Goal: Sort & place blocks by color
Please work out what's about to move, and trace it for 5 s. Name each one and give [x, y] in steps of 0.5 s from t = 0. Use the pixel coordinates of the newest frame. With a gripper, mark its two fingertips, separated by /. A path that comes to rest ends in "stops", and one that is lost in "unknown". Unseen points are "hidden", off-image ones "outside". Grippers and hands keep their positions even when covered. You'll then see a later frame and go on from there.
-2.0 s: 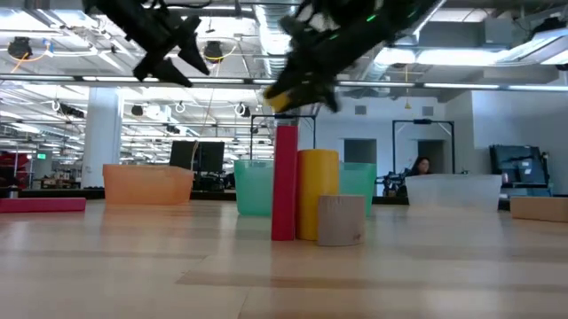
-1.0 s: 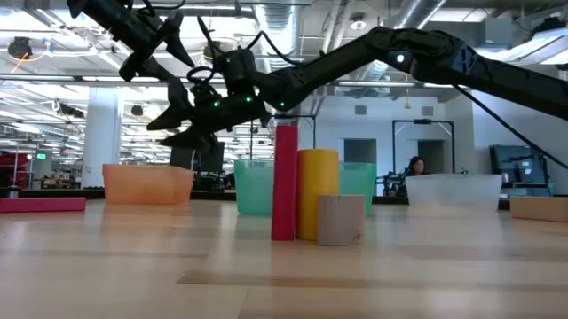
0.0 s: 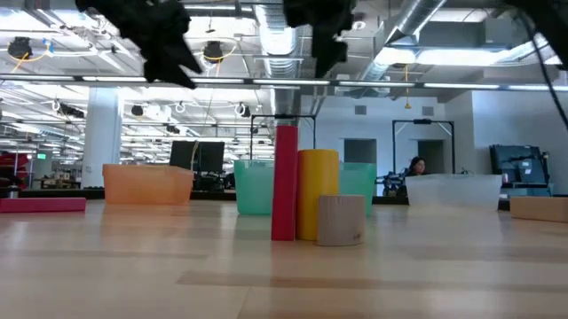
robot's left gripper: [196, 88]/[202, 74] [257, 110]/[271, 96] [294, 92]/[306, 79] [304, 86]/[312, 72] [302, 88]/[311, 73] [298, 93]/[307, 78] [299, 91]/[308, 77] [299, 92]/[308, 77] stops
robot's right gripper: [322, 59]/[326, 79] [410, 81]/[419, 96] [525, 46]/[533, 78] outside outside outside outside outside outside [498, 174]/[502, 171] [491, 171]/[464, 172]

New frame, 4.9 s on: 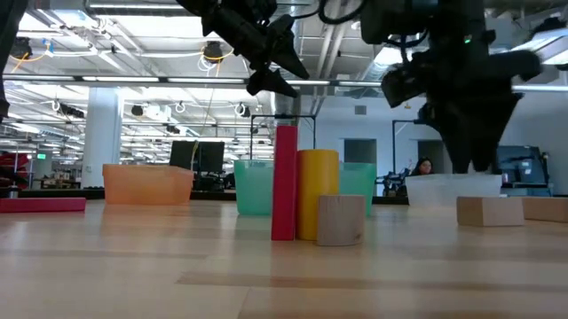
plain wooden block: [490, 211] [490, 211] [490, 211] [464, 151] [450, 144] [452, 167] hidden hidden hidden hidden hidden
robot's left gripper: [297, 94]/[306, 78] [293, 97]/[304, 82] [277, 108]/[286, 96] [251, 73]/[261, 62] [244, 62]/[255, 50] [243, 62]/[255, 50] [234, 59]/[244, 47] [209, 86]/[213, 67] [108, 121]/[94, 104] [70, 160]/[69, 162] [33, 211]/[30, 218]
robot's right gripper: [484, 172]/[465, 171] [501, 180]/[460, 182] [511, 234]/[470, 227] [461, 163]/[452, 165] [427, 137]/[433, 135] [439, 170]/[450, 167] [442, 155]/[469, 151] [428, 116]/[458, 127] [432, 107]/[458, 125] [421, 111]/[444, 125] [423, 111]/[444, 125]

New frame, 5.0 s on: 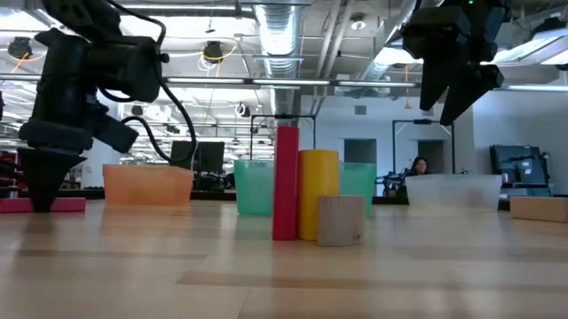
long red block: [43, 205] [88, 175] [257, 99] [301, 134] [279, 202] stops
robot's left gripper: [33, 211]/[30, 218] [90, 181]/[89, 180] [269, 106]/[272, 100] [308, 121]/[311, 115] [268, 106]/[273, 86] [3, 45]/outside outside [42, 155]/[36, 143] [86, 121]/[66, 102] [105, 90]/[96, 65] [119, 93]/[115, 71]
robot's right gripper: [423, 111]/[444, 125] [423, 111]/[444, 126] [406, 108]/[428, 123] [413, 103]/[433, 121] [409, 104]/[430, 121] [397, 96]/[408, 113] [380, 78]/[399, 105] outside/[354, 18] [305, 32]/[294, 78] [276, 120]/[276, 138] [283, 139]/[279, 150]

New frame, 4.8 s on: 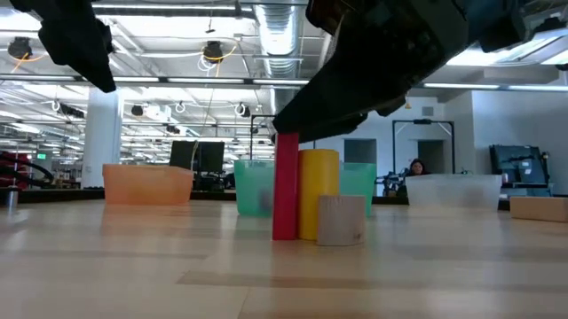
long red block: [285, 183] [285, 183] [282, 156] [289, 105] [315, 104] [336, 142] hidden hidden hidden hidden hidden
robot's left gripper: [113, 91]/[107, 67] [122, 94]/[118, 73] [123, 94]/[119, 73] [120, 90]/[117, 67] [154, 76]/[159, 54] [161, 83]/[168, 64] [161, 87]/[167, 68] [156, 90]/[160, 73] [153, 92]/[158, 76] [155, 92]/[159, 78] [160, 95]/[164, 80]
robot's right gripper: [281, 134]/[280, 147] [288, 143]/[282, 153] [284, 144]/[281, 150] [301, 46]/[300, 52] [310, 77]/[311, 81] [329, 118]/[330, 119] [335, 159]/[337, 162] [327, 99]/[333, 111] [412, 103]/[417, 112] [503, 141]/[519, 138] [528, 195]/[552, 188]

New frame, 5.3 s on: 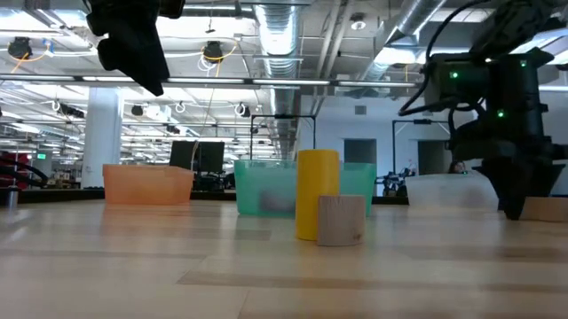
plain wooden block: [541, 208] [477, 162] [427, 134] [432, 167] hidden hidden hidden hidden hidden hidden hidden
robot's left gripper: [160, 94]/[165, 80] [170, 95]/[176, 81] [187, 87]/[197, 70] [190, 91]/[207, 76] [192, 100]/[210, 87] [183, 106]/[194, 101] [14, 42]/outside outside outside outside outside
robot's right gripper: [517, 218]/[537, 215] [458, 163]/[462, 164] [426, 139]/[429, 139] [424, 175]/[430, 174] [419, 178]/[432, 175] [343, 129]/[359, 136] [313, 108]/[327, 119] stops

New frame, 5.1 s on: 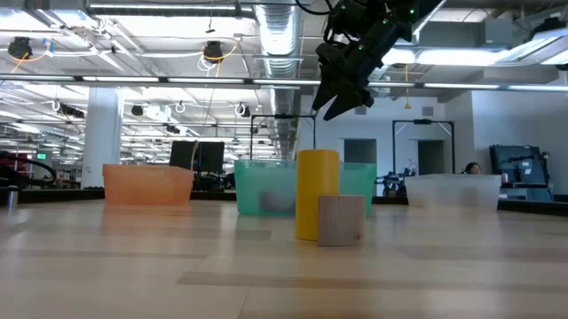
red rectangular block: hidden hidden hidden hidden hidden hidden hidden hidden [241, 102] [294, 109] hidden
robot's left gripper: outside outside outside [18, 67]/[1, 58] outside outside outside [77, 221]/[63, 225] [294, 110]/[303, 104] [313, 123]/[320, 116] [289, 122]/[312, 101]
robot's right gripper: [314, 108]/[325, 119] [314, 108]/[326, 119] [314, 108]/[326, 119] [321, 105]/[328, 118] [380, 84]/[387, 100] [435, 46]/[444, 76] [457, 50]/[461, 76] [476, 61]/[478, 81] [497, 81]/[495, 89] [525, 124]/[518, 123] [477, 122]/[485, 128]

